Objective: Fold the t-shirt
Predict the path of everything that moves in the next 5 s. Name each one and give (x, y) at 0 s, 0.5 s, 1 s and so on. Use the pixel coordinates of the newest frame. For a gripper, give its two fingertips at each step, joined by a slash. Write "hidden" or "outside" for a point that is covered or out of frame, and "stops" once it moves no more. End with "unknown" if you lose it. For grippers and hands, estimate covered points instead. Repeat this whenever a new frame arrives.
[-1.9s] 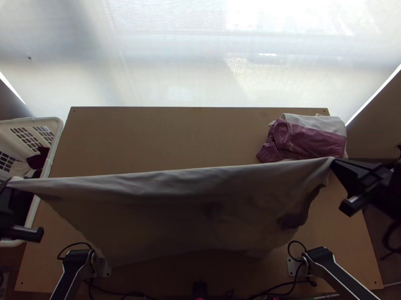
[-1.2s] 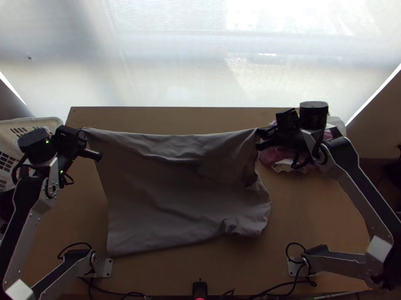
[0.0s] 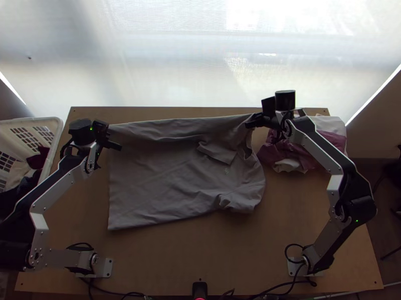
grey polo t-shirt: (182, 168) (184, 174) (185, 178) stops
robot's left gripper: (103, 128)/(103, 128) (103, 150)/(103, 150) (117, 166)/(117, 166) (112, 170)/(112, 170) (108, 161)/(108, 161) (115, 172)/(115, 172) stops
robot's right gripper: (254, 115)/(254, 115) (257, 128)/(257, 128) (255, 142)/(255, 142) (261, 143)/(261, 143) (258, 127)/(258, 127) (253, 132)/(263, 128) (248, 133)/(268, 125) (229, 163)/(247, 149) (221, 180)/(233, 161) (222, 175)/(232, 157) (224, 170)/(233, 152)

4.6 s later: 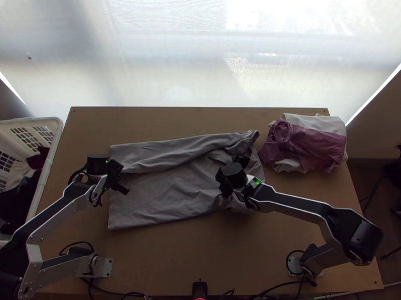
robot's left gripper: (116, 173)/(116, 173) (116, 174)/(116, 174) (116, 174)/(116, 174) (116, 173)/(116, 173) (116, 173)/(116, 173) (116, 173)/(116, 173) (116, 173)/(116, 173) (116, 173)/(116, 173) (108, 170)/(124, 183) (104, 176)/(122, 189) (111, 205)/(124, 224)
robot's right gripper: (222, 174)/(232, 156) (225, 168)/(234, 151) (225, 163)/(232, 148) (226, 155)/(228, 152) (234, 155)/(234, 154) (244, 157)/(244, 156) (252, 160)/(253, 159) (258, 167)/(258, 165) (255, 174)/(263, 159) (259, 178)/(271, 160) (256, 202)/(268, 181)

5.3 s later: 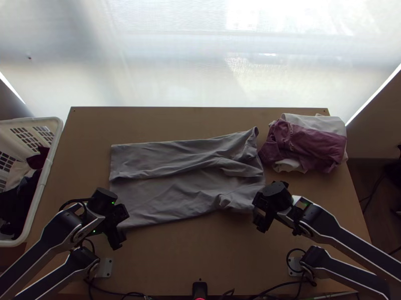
grey polo t-shirt: (186, 178) (186, 178) (186, 178) (186, 178) (187, 178) (189, 185) (192, 189) (193, 185) (192, 179) stops
robot's left gripper: (116, 211)/(125, 232) (123, 218)/(127, 241) (123, 215)/(127, 237) (122, 217)/(126, 234) (122, 225)/(122, 225) (116, 226)/(116, 226) (114, 228)/(114, 228) (121, 199)/(121, 199) (121, 181)/(121, 181) (124, 178)/(124, 178) (123, 168)/(132, 180)
robot's right gripper: (252, 211)/(263, 189) (248, 213)/(258, 191) (241, 217)/(250, 196) (242, 207)/(248, 195) (244, 204)/(244, 204) (252, 214)/(252, 213) (260, 222)/(260, 221) (255, 201)/(256, 201) (251, 181)/(252, 181) (249, 172)/(250, 171) (249, 173)/(252, 168)

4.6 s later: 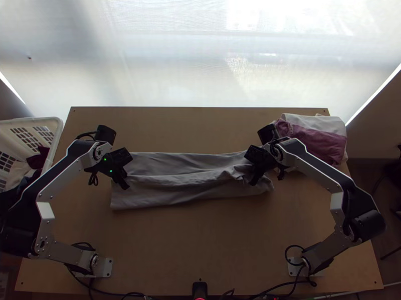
robot's left gripper: (125, 178)/(125, 178) (122, 167)/(133, 181) (110, 155)/(124, 170) (99, 157)/(115, 172) (96, 162)/(112, 178) (105, 166)/(120, 184) (134, 187)/(136, 191) (135, 192)/(135, 192) (130, 189)/(130, 189) (125, 189)/(125, 189) (113, 173)/(126, 189)
robot's right gripper: (249, 172)/(250, 171) (249, 174)/(254, 166) (255, 164)/(266, 151) (265, 147)/(281, 134) (250, 170)/(265, 153) (243, 177)/(257, 160) (236, 189)/(240, 182) (226, 186)/(226, 185) (220, 182)/(221, 181) (221, 170)/(221, 169) (220, 171)/(221, 170)

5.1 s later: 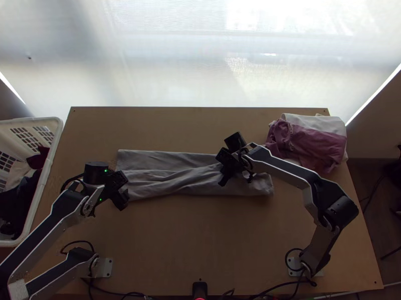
grey polo t-shirt: (194, 174) (194, 174) (194, 174) (194, 174) (194, 174) (194, 174) (194, 173) (193, 175) (187, 180) (182, 187) (189, 187)
robot's left gripper: (114, 173)/(127, 191) (126, 185)/(133, 206) (131, 187)/(137, 207) (129, 184)/(134, 202) (130, 181)/(135, 198) (134, 178)/(138, 193) (138, 179)/(141, 190) (138, 185)/(139, 186) (129, 189)/(129, 190) (121, 200)/(122, 201) (128, 190)/(128, 190)
robot's right gripper: (220, 171)/(221, 170) (221, 172)/(221, 171) (221, 172)/(221, 171) (221, 171)/(221, 171) (221, 172)/(221, 172) (220, 173)/(220, 173) (220, 175)/(220, 175) (221, 176)/(221, 176) (219, 179)/(219, 179) (213, 186)/(213, 186) (212, 187)/(212, 187)

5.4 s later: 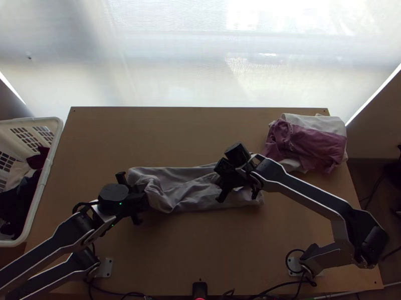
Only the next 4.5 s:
grey polo t-shirt: (199, 186) (203, 186) (214, 184) (220, 184) (224, 185) stops
robot's left gripper: (148, 186)/(148, 187) (168, 185)/(168, 186) (198, 189)/(198, 189) (218, 192)/(218, 192) (234, 197)/(233, 197) (248, 193)/(243, 194) (255, 187)/(237, 192) (253, 187)/(234, 198) (241, 176)/(229, 197) (207, 164)/(209, 171)
robot's right gripper: (214, 184)/(214, 184) (229, 175)/(229, 175) (250, 172)/(250, 172) (266, 177)/(266, 177) (274, 182)/(274, 182) (281, 185)/(281, 185) (281, 186)/(281, 186) (281, 187)/(281, 187) (279, 186)/(279, 186) (260, 185)/(260, 185)

